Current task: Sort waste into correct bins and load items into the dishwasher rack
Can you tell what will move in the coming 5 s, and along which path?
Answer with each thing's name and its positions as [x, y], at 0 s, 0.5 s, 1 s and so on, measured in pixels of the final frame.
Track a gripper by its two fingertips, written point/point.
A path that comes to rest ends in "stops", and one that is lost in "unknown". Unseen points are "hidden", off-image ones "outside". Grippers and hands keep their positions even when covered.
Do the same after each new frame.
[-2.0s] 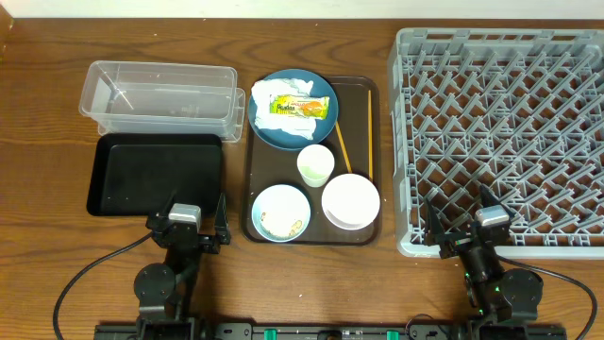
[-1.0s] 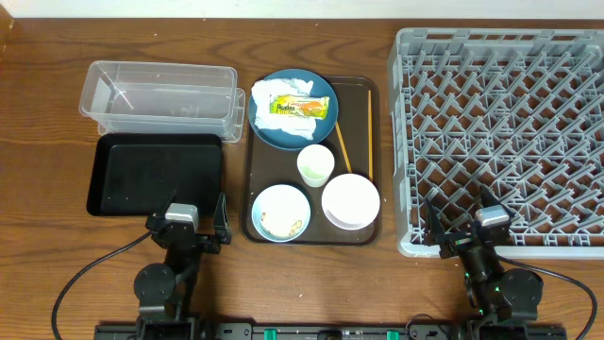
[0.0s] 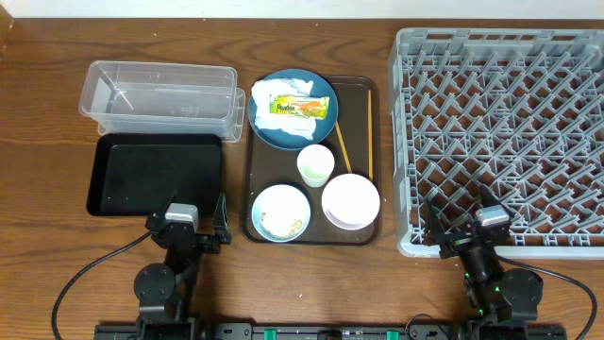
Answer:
robot's left gripper: [178, 190]/[222, 194] [178, 190]/[222, 194] [178, 190]/[222, 194] [178, 190]/[222, 194] [178, 190]/[222, 194] [178, 190]/[222, 194] [178, 190]/[222, 194] [212, 190]/[251, 207] [224, 186]/[261, 215] [203, 156]/[244, 165] [198, 173]/[240, 173]

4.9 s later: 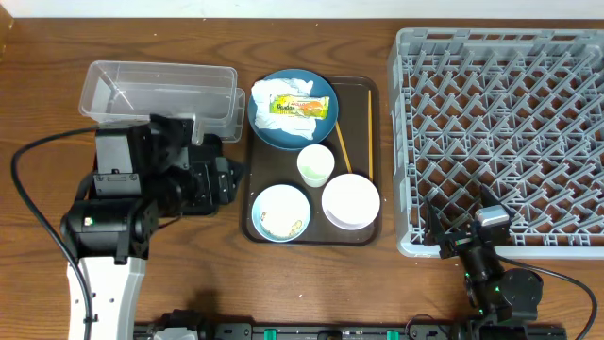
light blue bowl: [281, 212] [281, 212] [281, 212] [281, 212] [281, 212] [281, 212] [281, 212] [281, 212] [282, 212] [298, 214] hidden
robot's left gripper: [203, 162]/[243, 165] [202, 188]/[246, 184] [223, 196]/[257, 191] [223, 189]/[251, 184] [259, 202]/[281, 202] [292, 209]/[309, 210] [282, 216]/[300, 217] [284, 205]/[301, 208] [283, 224]/[297, 229] [299, 232]/[312, 240] [294, 220]/[310, 226]

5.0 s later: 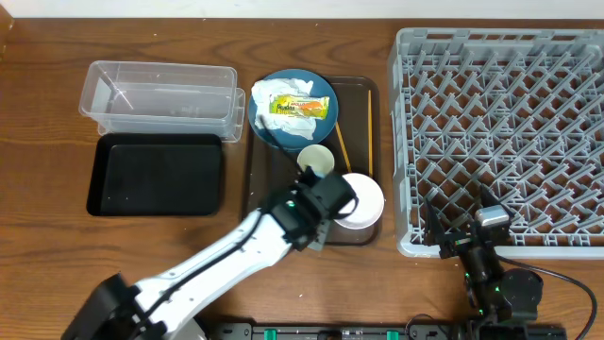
light blue bowl: hidden [298, 214] [298, 214] [298, 214] [298, 214] [298, 214] [291, 211] [282, 207] [258, 194] [170, 162] [138, 166]
rice and food scraps: hidden [299, 218] [299, 218] [299, 218] [299, 218] [299, 218] [292, 214] [283, 210] [260, 196] [173, 164] [141, 168]
robot's left gripper: [294, 220]/[310, 226] [239, 194]/[258, 191] [258, 207]/[276, 205] [262, 213]/[279, 213] [267, 210]/[278, 210] [271, 207]/[276, 208] [273, 210]/[274, 210] [269, 211]/[270, 211] [227, 199]/[228, 199] [142, 181]/[143, 180] [113, 188]/[113, 187]

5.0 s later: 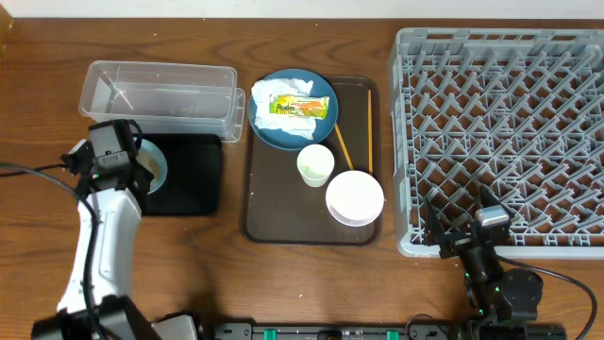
light blue bowl: [138, 166] hidden [112, 163] [111, 161] [114, 165] [113, 163] [114, 161] [111, 162] [116, 157] [115, 157] [123, 154]
rice and food scraps: [141, 168] hidden hidden hidden hidden hidden [128, 177] [129, 178] [142, 180] [147, 181] [156, 181]
robot's left gripper: [113, 188]/[113, 187] [95, 194]/[96, 193] [96, 181]/[97, 180] [97, 168]/[98, 168] [98, 172]/[99, 172] [97, 166]/[97, 166] [100, 159]/[101, 159] [98, 157]/[98, 157] [104, 151]/[105, 152] [103, 152]/[104, 152] [110, 149]/[110, 150]

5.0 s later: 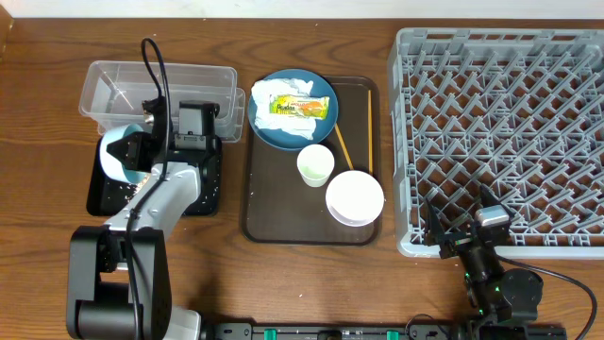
light blue bowl: [123, 154] [109, 159] [126, 155] [136, 147] [128, 132] [105, 113] [66, 98] [47, 115] [46, 129] [94, 149] [182, 166]
robot's left gripper: [110, 149]/[110, 150] [100, 156]/[101, 156] [116, 148]/[117, 149] [128, 138]/[129, 139] [118, 136]/[118, 136] [91, 120]/[91, 120] [59, 112]/[60, 111] [40, 127]/[41, 127] [33, 142]/[34, 142] [77, 164]/[78, 164] [151, 166]/[152, 166]

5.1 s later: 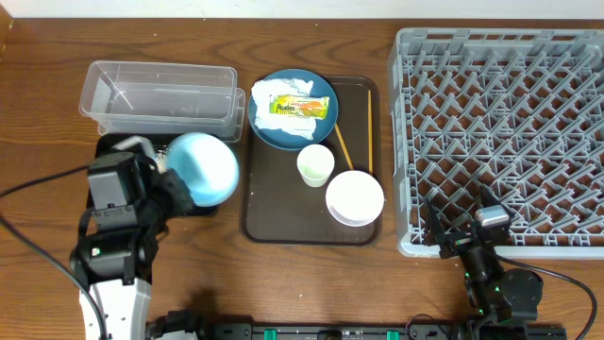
light blue bowl: [201, 169] [239, 199] [262, 198] [274, 196] [275, 202] stops
robot's left gripper: [175, 178]/[176, 177] [217, 212]/[218, 211] [243, 206]/[244, 206] [250, 197]/[251, 197] [246, 208]/[255, 206] [245, 200]/[272, 195] [170, 167]/[214, 158] [84, 180]/[131, 151] [65, 206]/[101, 169] [77, 205]/[110, 169] [116, 185]/[146, 154]
robot's right gripper: [427, 199]/[477, 188] [427, 199]/[477, 188] [427, 199]/[477, 188] [427, 199]/[477, 188] [427, 199]/[477, 188] [427, 199]/[477, 188] [427, 199]/[477, 188] [427, 199]/[477, 188] [427, 199]/[477, 188] [429, 195]/[481, 181] [450, 200]/[516, 180]

